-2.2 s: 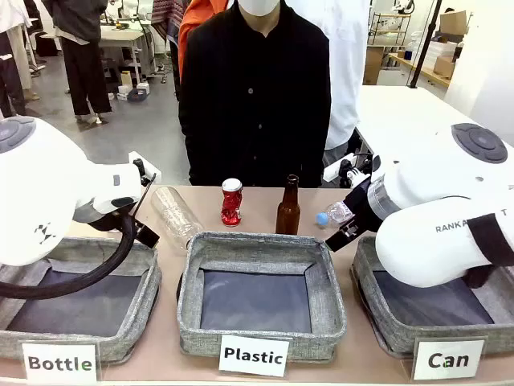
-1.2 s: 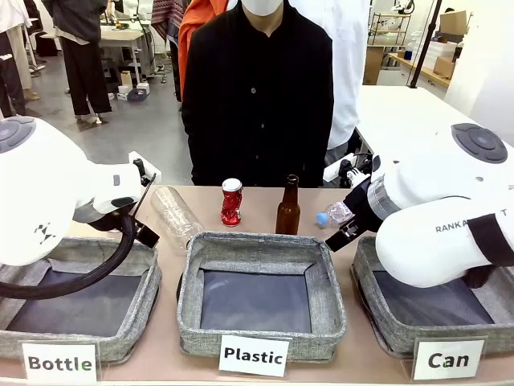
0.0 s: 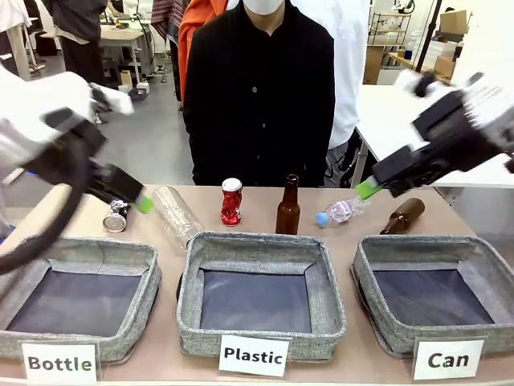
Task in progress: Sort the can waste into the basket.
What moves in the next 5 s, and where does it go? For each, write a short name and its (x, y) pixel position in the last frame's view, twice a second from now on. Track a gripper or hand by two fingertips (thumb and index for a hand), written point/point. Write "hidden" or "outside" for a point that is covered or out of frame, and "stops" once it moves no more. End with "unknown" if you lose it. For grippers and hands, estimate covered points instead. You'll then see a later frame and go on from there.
brown glass bottle: (403, 217) (403, 217) (403, 217) (403, 217) (403, 217) (403, 217) (404, 212) (385, 193) (302, 141) (231, 143) (144, 220)
hand on the left: outside outside outside outside outside outside outside (222, 178)/(218, 184) (248, 147)/(251, 158) (224, 145)/(228, 160) (157, 208)/(132, 216)
hand on the right: outside outside outside outside (299, 187)/(305, 192) (324, 157)/(328, 162) (361, 185)/(377, 189) (373, 192)/(393, 198) (299, 138)/(300, 151) (257, 123)/(253, 135) (259, 117)/(247, 130)
robot's left gripper: (151, 210)/(118, 200) outside outside outside outside (9, 158)/outside (51, 157)/(15, 170) (66, 166)/(33, 174) (105, 184)/(76, 187) (117, 188)/(90, 193) (40, 147)/(18, 161)
robot's right gripper: (388, 196)/(358, 196) outside outside stops

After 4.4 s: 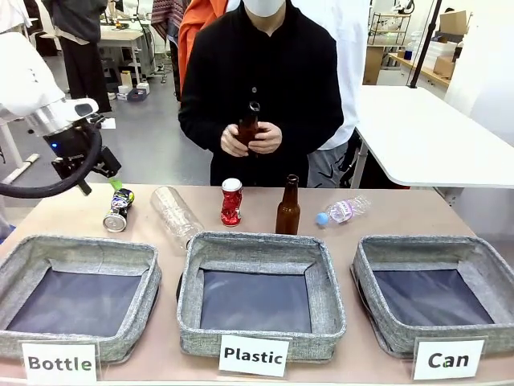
small water bottle with blue cap: (343, 211) (343, 211) (343, 211) (343, 211) (343, 211) (343, 211) (343, 211) (343, 211) (344, 204) (343, 200) (334, 218)
brown glass bottle: (248, 128) (161, 204) (107, 262) (103, 287) (99, 290) stops
hand on the left: (238, 133)/(247, 149) (170, 196)/(151, 205) (127, 242)/(94, 249) (121, 258)/(94, 270) outside outside outside outside outside outside outside
hand on the right: (257, 125)/(255, 136) (259, 118)/(249, 131) (259, 115)/(245, 130) (255, 116)/(243, 133) (244, 117)/(232, 133) (236, 118)/(225, 134) (248, 126)/(239, 140) (302, 158)/(304, 169) (329, 175)/(337, 188) (343, 188)/(355, 205) (332, 203)/(351, 226)
robot's left gripper: (118, 189)/(91, 193) (67, 155)/(44, 166) outside outside outside (83, 172)/(53, 184) (115, 197)/(82, 201) (132, 202)/(101, 205) (138, 211)/(107, 213) (126, 219)/(121, 219) (128, 216)/(115, 217)

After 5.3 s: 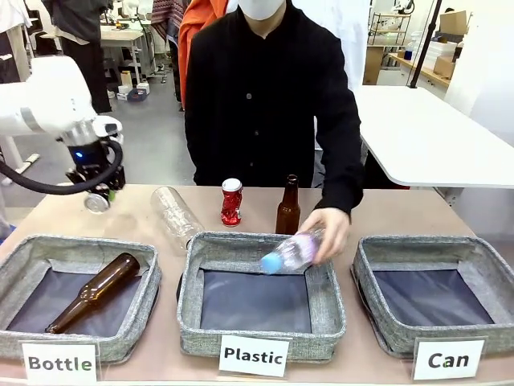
crushed black can: (102, 191) (46, 168) (47, 169) (47, 170) (121, 180) (194, 190) (267, 200) (340, 209) (414, 219) (469, 233) (454, 264)
large clear plastic bottle: (178, 219) (178, 219) (178, 219) (178, 219) (179, 219) (179, 219) (180, 219) (180, 219) (180, 219) (185, 220) (207, 226)
small water bottle with blue cap: (297, 250) (271, 290) (280, 301) (271, 298) (272, 298) (273, 299) stops
hand on the left: outside outside outside outside outside outside outside outside outside (189, 201)/(166, 210) (199, 199)/(175, 214)
hand on the right: (298, 232)/(316, 261) (278, 240)/(292, 265) (337, 173)/(341, 178) outside outside outside outside outside outside outside outside
robot's left gripper: (113, 201)/(100, 201) (72, 182)/(61, 181) (72, 182)/(61, 181) (58, 183)/(49, 180) (113, 187)/(111, 181) (177, 215)/(181, 204) (357, 192)/(356, 180) (417, 255)/(413, 242) (454, 247)/(446, 234) (470, 252)/(459, 239) (475, 256)/(452, 230)

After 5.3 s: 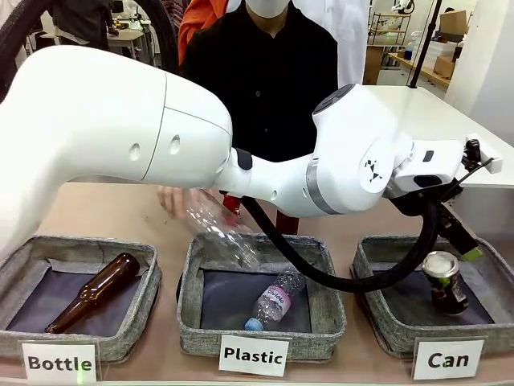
crushed black can: (445, 282) (422, 304) (424, 311) stops
large clear plastic bottle: (220, 230) (250, 268) (255, 287) stops
small water bottle with blue cap: (276, 299) (283, 300) (296, 301) stops
brown glass bottle: (288, 210) (288, 210) (288, 210) (288, 210) (288, 210) (288, 210) (288, 210) (288, 210) (288, 210) (287, 202) (274, 164)
hand on the left: (205, 198)/(181, 217) (221, 214)/(208, 227) (211, 191)/(204, 205) (187, 170)/(181, 174) outside outside outside outside outside (231, 174)/(226, 181) (247, 154)/(246, 162)
hand on the right: outside outside outside outside outside outside outside outside (295, 198)/(306, 208) (276, 207)/(289, 223) (268, 159)/(267, 181)
robot's left gripper: (476, 256)/(451, 229) (489, 257)/(460, 228) (441, 252)/(419, 221) (433, 227)/(408, 199) (337, 143)/(309, 140) (111, 139)/(129, 155) (36, 147)/(65, 173) (48, 156)/(70, 182) (42, 154)/(67, 180) (116, 181)/(124, 192) (142, 181)/(145, 176)
robot's right gripper: outside outside outside outside outside (470, 202)/(489, 162) (425, 185)/(437, 142) (421, 172)/(431, 130) stops

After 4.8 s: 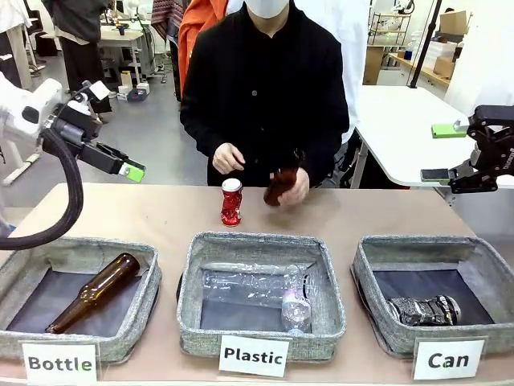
brown glass bottle: (96, 292) (96, 292) (96, 292) (95, 292) (94, 292) (82, 290) (62, 288) (56, 288) (62, 288) stops
brown glass bottle: (284, 180) (259, 139) (209, 128) (172, 194) (135, 261) (110, 293) (88, 299) stops
hand on the left: (244, 162)/(243, 169) (251, 143)/(251, 152) (222, 137)/(208, 152) (189, 190)/(165, 201) (156, 243)/(122, 250) (150, 231)/(123, 236) (158, 178)/(147, 180) outside outside outside outside
hand on the right: (271, 175)/(279, 199) (263, 135)/(250, 155) (259, 124)/(247, 142) (260, 123)/(248, 143) (261, 123)/(249, 144) (259, 123)/(247, 145) (249, 125)/(237, 144) (237, 124)/(227, 141) (232, 123)/(227, 137) (241, 131)/(233, 145) outside
robot's left gripper: (143, 179)/(146, 172) (140, 180)/(144, 178) (141, 145)/(156, 130) outside outside outside outside (127, 164)/(128, 152) (191, 194)/(195, 176) (197, 206)/(204, 186) (211, 204)/(213, 182)

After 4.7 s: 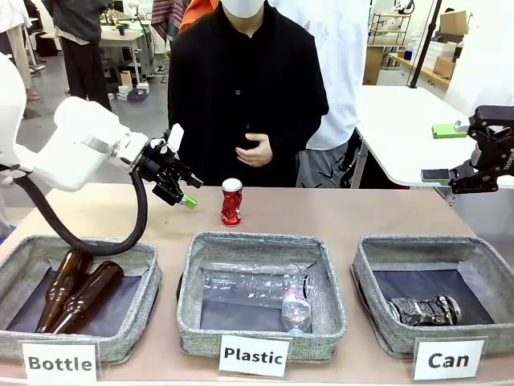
crushed red can: (231, 203) (231, 203) (231, 203) (231, 203) (231, 203) (231, 202) (201, 177) (157, 147) (138, 157) (120, 167) (251, 179)
brown glass bottle: (65, 288) (62, 288) (58, 288) (55, 288) (53, 288) (52, 288) (53, 288) (55, 288) (59, 288) stops
brown glass bottle: (87, 299) (84, 299) (82, 299) (79, 299) (76, 298) (74, 298) (76, 298) (80, 298) (82, 299) stops
robot's left gripper: (197, 206)/(203, 186) (217, 205)/(217, 184) (227, 207)/(226, 187) (239, 208)/(238, 189) (248, 201)/(248, 194) (248, 198)/(248, 196) (238, 184)/(238, 181) (169, 149)/(171, 146) (132, 181)/(135, 177) (149, 172)/(152, 168) (306, 164)/(305, 160)
robot's right gripper: (422, 176)/(433, 134) (422, 176)/(433, 134) (422, 176)/(433, 134) (422, 176)/(433, 134) (422, 176)/(433, 134) (422, 176)/(433, 134) (422, 176)/(433, 134) (423, 176)/(433, 134) (423, 176)/(433, 134) (434, 184)/(440, 143) outside

